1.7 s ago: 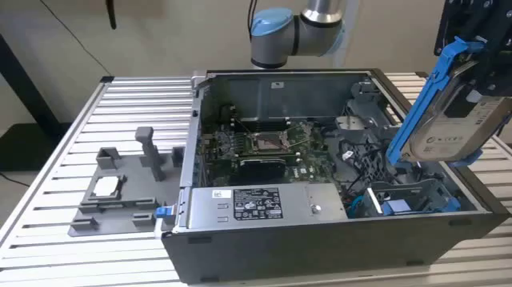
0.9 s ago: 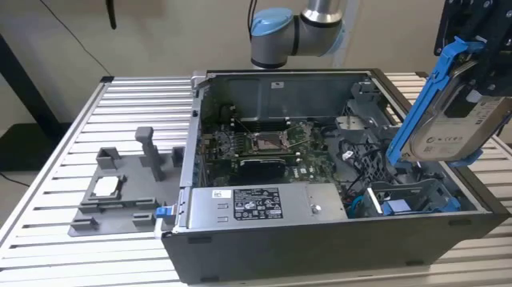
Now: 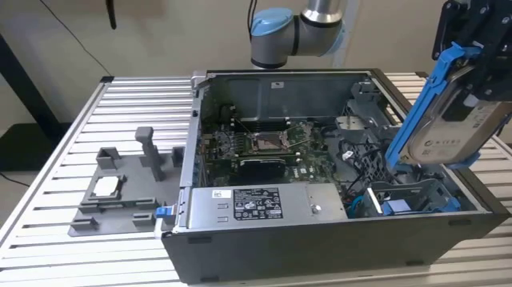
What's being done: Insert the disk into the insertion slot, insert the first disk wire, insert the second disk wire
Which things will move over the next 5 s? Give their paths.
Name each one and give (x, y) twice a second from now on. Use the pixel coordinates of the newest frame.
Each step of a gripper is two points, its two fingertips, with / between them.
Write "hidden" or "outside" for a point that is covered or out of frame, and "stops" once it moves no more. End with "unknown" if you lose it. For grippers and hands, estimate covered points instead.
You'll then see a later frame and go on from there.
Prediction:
hard disk in blue caddy: (458, 114) (455, 119) (452, 124) (449, 130) (445, 136) (441, 142) (440, 147) (438, 150) (437, 153) (435, 156) (434, 159)
gripper: (438, 107)/(450, 119) (435, 112)/(447, 124) (433, 117)/(444, 130) (430, 123)/(441, 135) (426, 128)/(437, 141) (423, 133)/(434, 146) (421, 138)/(432, 151) (420, 141)/(430, 153) (419, 143)/(430, 156) (418, 147)/(428, 159) (416, 150)/(426, 162)

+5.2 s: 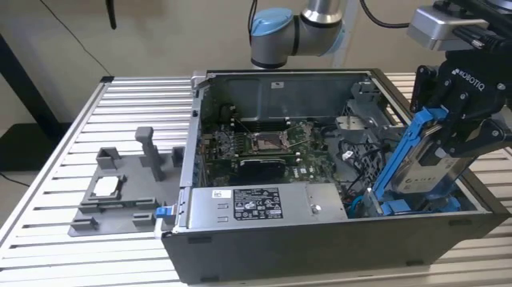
hard disk in blue caddy: (433, 160) (431, 164) (428, 168) (426, 172) (423, 177) (420, 181) (418, 186) (403, 207) (397, 216) stops
gripper: (415, 151)/(425, 163) (413, 153)/(423, 166) (410, 157)/(420, 170) (408, 162)/(417, 175) (405, 166)/(414, 179) (402, 171)/(410, 184) (400, 174)/(409, 186) (397, 172)/(410, 192) (401, 164)/(416, 185) (406, 157)/(421, 177) (408, 156)/(423, 177)

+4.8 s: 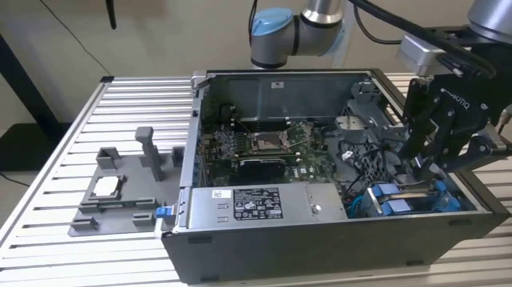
gripper: (406, 157)/(421, 177) (413, 156)/(429, 176) (417, 153)/(432, 172) (417, 149)/(433, 168) (418, 143)/(433, 162) (419, 140)/(435, 158) (420, 143)/(436, 161) (418, 142)/(434, 159) (418, 143)/(427, 153) stops

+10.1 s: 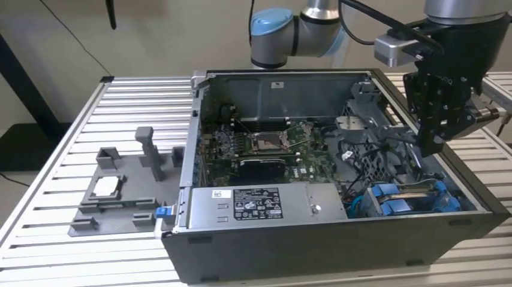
gripper: (423, 145)/(431, 152) (423, 145)/(430, 152) (424, 145)/(432, 152) (425, 145)/(433, 152) (422, 145)/(430, 152) (422, 145)/(430, 152) (424, 148)/(428, 152) (424, 148)/(428, 152) (425, 153)/(429, 157) (430, 164)/(434, 168) (430, 167)/(435, 172)

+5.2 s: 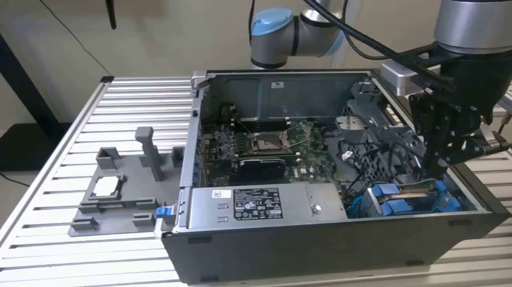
gripper: (430, 168)/(435, 172) (431, 165)/(435, 170) (429, 167)/(433, 171) (430, 168)/(434, 172) (425, 168)/(429, 173) (423, 170)/(427, 174) (421, 172)/(425, 176) (421, 173)/(425, 178) stops

